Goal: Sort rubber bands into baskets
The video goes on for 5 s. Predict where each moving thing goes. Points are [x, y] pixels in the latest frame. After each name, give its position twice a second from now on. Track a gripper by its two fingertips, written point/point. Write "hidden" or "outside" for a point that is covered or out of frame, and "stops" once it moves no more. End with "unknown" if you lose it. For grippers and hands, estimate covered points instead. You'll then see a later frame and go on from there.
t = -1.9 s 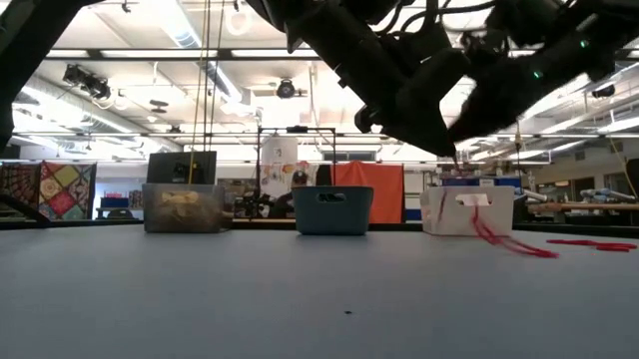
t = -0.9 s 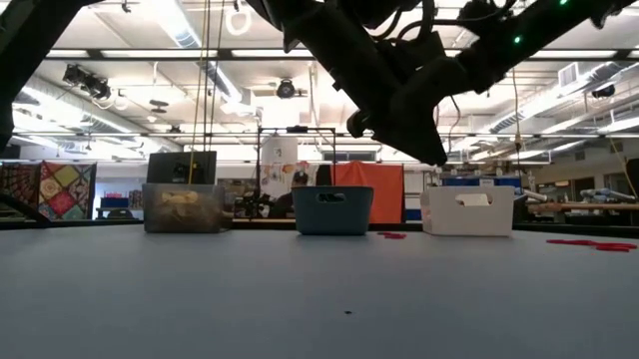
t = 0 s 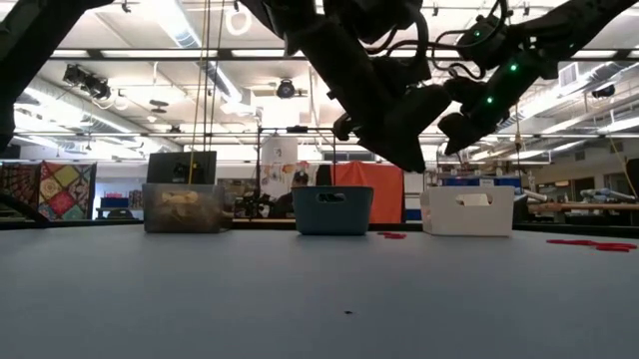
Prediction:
teal plastic basket: [332, 210] [332, 210] [332, 210] [332, 210] [328, 207] [326, 207] [324, 210] [318, 210] stops
robot's left gripper: [413, 168]/[422, 169] [400, 199]/[421, 200] [399, 206]/[422, 206] [397, 217]/[420, 217] [377, 226]/[398, 230] [395, 200]/[418, 202] [351, 218]/[372, 226] [376, 195]/[398, 200] [411, 210]/[437, 212] [398, 226]/[423, 230] [390, 240]/[406, 244]
robot's right gripper: [446, 154]/[453, 150] [454, 147]/[470, 142] [461, 156]/[480, 150] [453, 153]/[473, 151] [455, 156]/[474, 154] stops

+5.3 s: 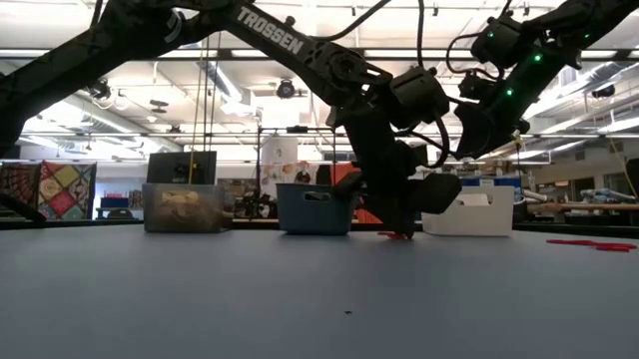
red rubber band: [392, 235] [398, 232] [416, 214] [433, 196] [446, 192] [462, 185] [459, 182] hidden hidden hidden hidden
robot's left gripper: [396, 245]/[405, 248] [417, 226]/[417, 226] [427, 217]/[427, 217] [430, 150]/[430, 150] [438, 141]/[438, 141] [447, 138]/[449, 138] [447, 159]/[464, 162] [499, 186]/[519, 187] [526, 166]/[547, 165] [565, 187]/[588, 186] [549, 214]/[571, 211]
robot's right gripper: [456, 158]/[473, 158] [455, 160]/[470, 163] [453, 154]/[462, 164] [466, 159]/[455, 172] [451, 154]/[444, 160] [444, 169]/[444, 169] [435, 127]/[435, 127] [452, 138]/[452, 138] [454, 174]/[462, 171] [471, 138]/[484, 144] [479, 122]/[488, 133]

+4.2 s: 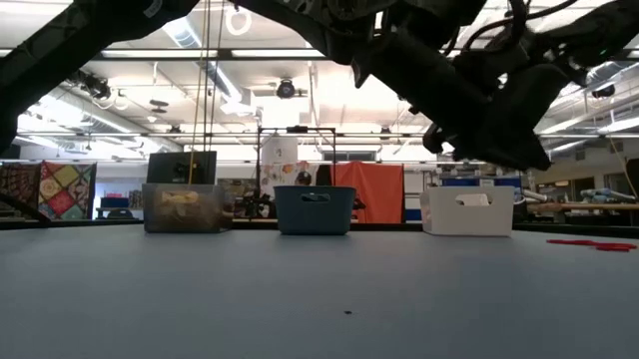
red rubber band: [593, 244] [593, 244] [593, 244] [593, 244] [592, 244] [591, 243] [556, 226] [512, 205] [468, 184] hidden hidden
robot's left gripper: [528, 164]/[549, 163] [562, 183]/[585, 179] [547, 227]/[569, 226] [548, 198]/[571, 196] [512, 187]/[533, 190] [505, 193]/[525, 197] [503, 149]/[522, 149] [491, 116]/[505, 113] [444, 126]/[454, 122] [442, 129]/[453, 124] [441, 131]/[452, 127]
robot's right gripper: [453, 161]/[467, 160] [477, 126]/[487, 135] [489, 132]/[496, 143] [536, 169]/[542, 177] [573, 225]/[581, 229] [592, 251]/[595, 252] [537, 197]/[537, 197] [460, 124]/[460, 124] [455, 141]/[455, 141] [455, 180]/[463, 179] [466, 161]/[474, 165]

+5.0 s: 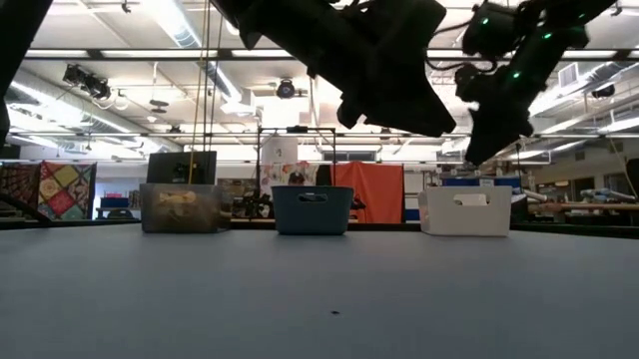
red rubber band: hidden hidden hidden hidden hidden hidden hidden hidden [558, 162] [479, 116] [456, 151]
robot's left gripper: [441, 131]/[452, 127] [440, 132]/[450, 128] [440, 132]/[451, 127] [440, 132]/[451, 127] [440, 132]/[451, 127] [439, 133]/[450, 128] [442, 129]/[453, 124] [441, 130]/[453, 125] [441, 130]/[453, 125] [458, 155]/[471, 151] [458, 163]/[471, 161]
robot's right gripper: [466, 161]/[474, 165] [545, 175]/[544, 184] outside outside outside outside outside outside [526, 100]/[526, 100] [485, 76]/[485, 76] [462, 105]/[462, 105]

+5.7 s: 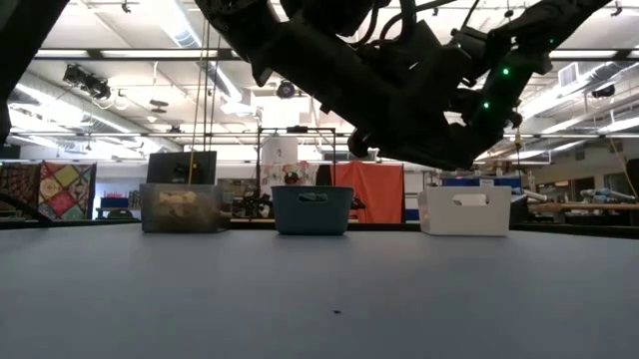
robot's left gripper: [457, 165]/[469, 163] [460, 145]/[474, 142] [471, 131]/[483, 124] [403, 68]/[405, 66] [286, 35]/[286, 34] [218, 56]/[218, 56] [187, 67]/[186, 66] [171, 77]/[170, 76] [173, 76]/[172, 75] [171, 85]/[170, 84] [166, 107]/[165, 107]
robot's right gripper: [461, 165]/[466, 163] [432, 151]/[445, 150] [434, 66]/[439, 73] [464, 41]/[464, 42] [466, 42]/[466, 42] [456, 18]/[455, 18] [508, 22]/[508, 22] [535, 8]/[534, 9] [532, 10]/[531, 10] [524, 27]/[523, 27] [534, 44]/[534, 45]

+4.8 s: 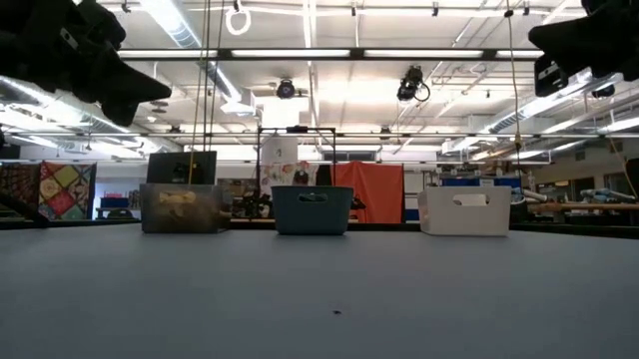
robot's left gripper: [168, 93]/[168, 92] [162, 107]/[161, 106] [166, 111]/[165, 110] [158, 85]/[158, 84] [153, 81]/[152, 80] [152, 81]/[151, 80] [154, 94]/[153, 93] [155, 83]/[154, 82] stops
robot's right gripper: [530, 35]/[529, 35] [533, 54]/[533, 54] [527, 53]/[527, 53] [523, 66]/[523, 66] [517, 74]/[516, 74] [521, 80]/[519, 81] stops

